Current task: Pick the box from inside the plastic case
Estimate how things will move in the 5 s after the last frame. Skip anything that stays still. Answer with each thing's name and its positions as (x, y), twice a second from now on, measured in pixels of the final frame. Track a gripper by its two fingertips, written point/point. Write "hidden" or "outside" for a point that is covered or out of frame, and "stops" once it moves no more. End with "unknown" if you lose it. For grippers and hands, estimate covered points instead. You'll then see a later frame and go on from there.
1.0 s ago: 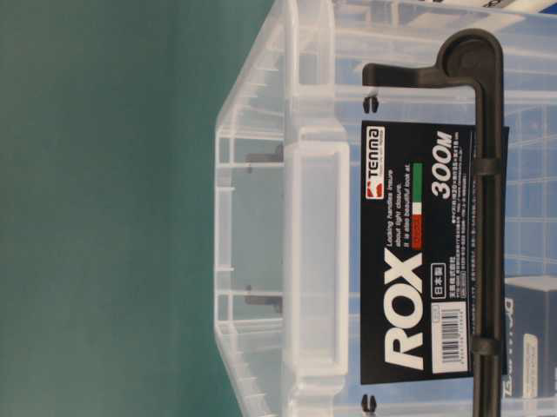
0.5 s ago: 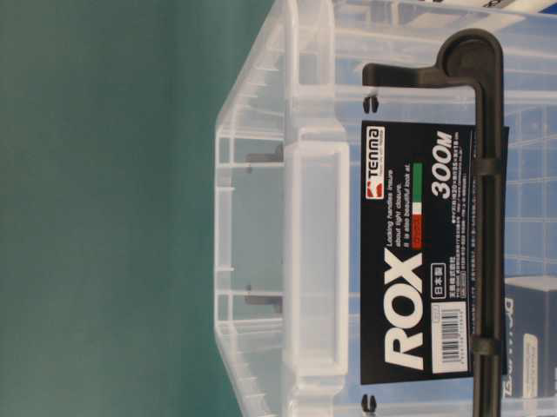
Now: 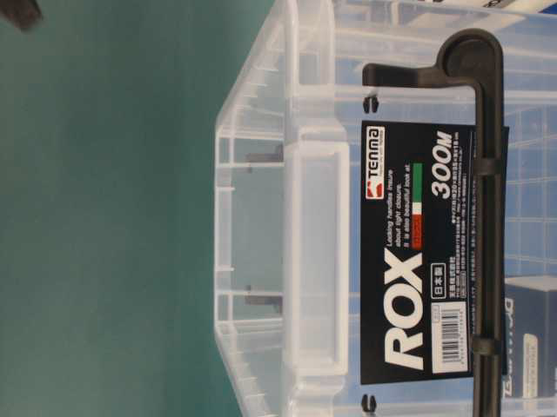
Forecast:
small black Dynamixel box: (525, 339) (525, 339) (525, 339) (525, 339) (525, 339) (525, 339) (522, 339) (518, 334) (521, 334) (483, 318) (302, 246)
black robot gripper: (35, 24)/(40, 14) (129, 153)/(134, 142) (222, 252)/(227, 243) (309, 295)/(304, 283) (402, 318)/(374, 278) (487, 375)/(439, 297) (489, 382)/(454, 301) (481, 368)/(442, 293) (499, 358)/(459, 293) (495, 329)/(459, 294) (303, 255)/(275, 231)

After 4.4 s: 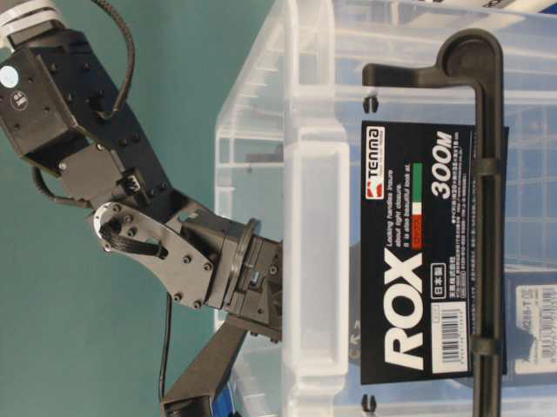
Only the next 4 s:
small black Dynamixel box: (511, 329) (329, 257) (148, 185) (62, 70) hidden hidden hidden hidden hidden
black robot gripper: (525, 341)/(487, 304) (332, 266)/(303, 240) (139, 191)/(118, 176) outside outside outside outside outside outside

